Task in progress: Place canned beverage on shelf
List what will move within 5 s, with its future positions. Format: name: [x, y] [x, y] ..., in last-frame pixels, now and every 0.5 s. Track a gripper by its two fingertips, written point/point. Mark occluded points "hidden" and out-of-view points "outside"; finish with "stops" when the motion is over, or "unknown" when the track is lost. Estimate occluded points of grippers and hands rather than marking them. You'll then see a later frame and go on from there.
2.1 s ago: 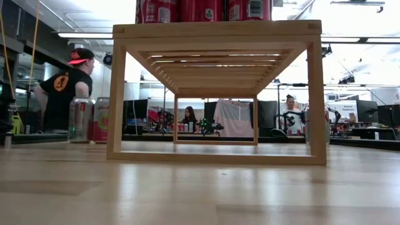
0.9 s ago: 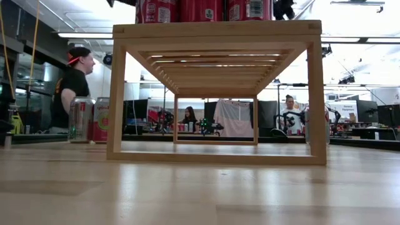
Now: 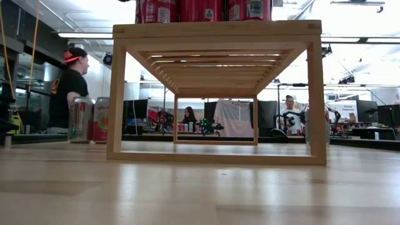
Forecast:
robot's left gripper: outside outside outside outside outside [235, 9]/[237, 3] [244, 34]/[246, 29] [242, 37]/[245, 29] [230, 20]/[234, 9] outside outside
robot's right gripper: outside/[223, 7] outside/[222, 6] outside/[244, 16] outside/[246, 4] outside/[249, 7] outside/[263, 17] outside/[264, 15] outside/[264, 15] outside/[263, 15] [232, 23]/[245, 42] [235, 30]/[248, 44]

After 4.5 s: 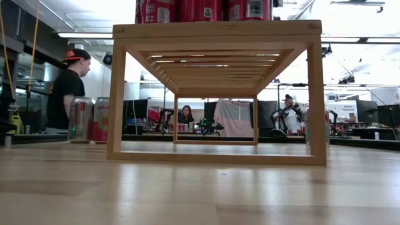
robot's right gripper: [232, 24]/[245, 43] [235, 30]/[248, 44] [233, 42]/[246, 54] [244, 29]/[253, 40] [249, 7]/[254, 23] [250, 9]/[254, 26] [251, 5]/[255, 28] outside/[255, 24] outside/[256, 4] [272, 22]/[272, 24] [264, 26]/[264, 27]

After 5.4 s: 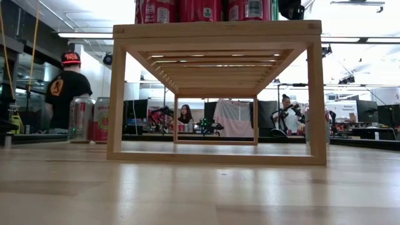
silver Diet Coke can: [81, 120] [81, 120] [81, 120] [81, 120] [81, 120] [81, 120] [81, 120] [81, 120] [78, 119] [82, 117] [101, 58]
robot's left gripper: outside outside outside outside [140, 22]/[150, 8] [63, 82]/[83, 85] [70, 93]/[90, 94] [71, 107]/[91, 106] [67, 107]/[87, 107] [76, 101]/[88, 101] [91, 45]/[99, 43]
robot's right gripper: [263, 22]/[263, 22] [260, 16]/[260, 16] [261, 14]/[261, 14] outside outside [257, 6]/[257, 6] stops

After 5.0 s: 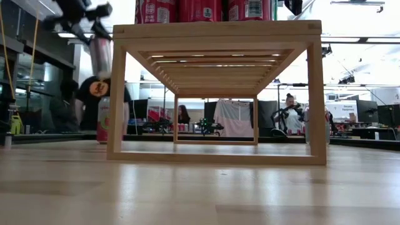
robot's left gripper: [91, 45]/[99, 43] [143, 13]/[148, 9] [197, 25]/[198, 24] [197, 22]/[197, 22] outside outside [160, 11]/[160, 11] [157, 32]/[157, 32] [155, 42]/[155, 42] [153, 47]/[153, 47] [153, 47]/[153, 47]
robot's right gripper: [257, 8]/[257, 9] [257, 8]/[257, 9] [257, 8]/[257, 8] [258, 14]/[258, 14] [262, 23]/[262, 23] [272, 50]/[275, 51] [278, 101]/[297, 99] [292, 109]/[312, 104] [301, 106]/[319, 104] [304, 107]/[322, 104] [300, 122]/[319, 116]

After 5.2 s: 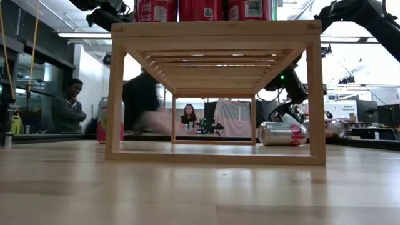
silver Diet Coke can: [323, 129] [323, 129] [323, 129] [323, 129] [312, 132] [311, 134] [317, 134] [317, 134] [314, 134] [312, 134] [310, 133]
robot's left gripper: [153, 47]/[153, 47] [153, 48]/[153, 48] [153, 48]/[153, 48] [153, 48]/[153, 48] [153, 48]/[153, 48] [153, 48]/[153, 48] [159, 43]/[159, 43] outside outside outside outside
robot's right gripper: [299, 122]/[318, 116] [300, 122]/[318, 116] [297, 127]/[316, 120] [290, 128]/[311, 122] [288, 109]/[309, 104] [293, 122]/[316, 114] [300, 135]/[324, 131] [303, 142]/[327, 137] [300, 142]/[324, 138] stops

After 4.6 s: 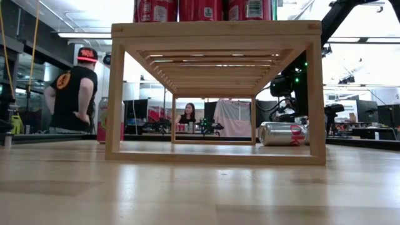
robot's left gripper: outside outside [157, 16]/[157, 6] [163, 9]/outside outside outside [211, 3]/[213, 4] [218, 11]/[219, 12] [220, 12]/[220, 13] [219, 15]/[220, 17] [212, 30]/[212, 32]
robot's right gripper: [300, 142]/[323, 138] [296, 141]/[319, 138] [299, 144]/[318, 141] [276, 80]/[290, 81] [248, 14]/[252, 23] [222, 16]/[225, 22] [210, 24]/[214, 30] [215, 30]/[215, 33] [216, 32]/[216, 34] [212, 28]/[215, 32] [217, 32]/[221, 34]

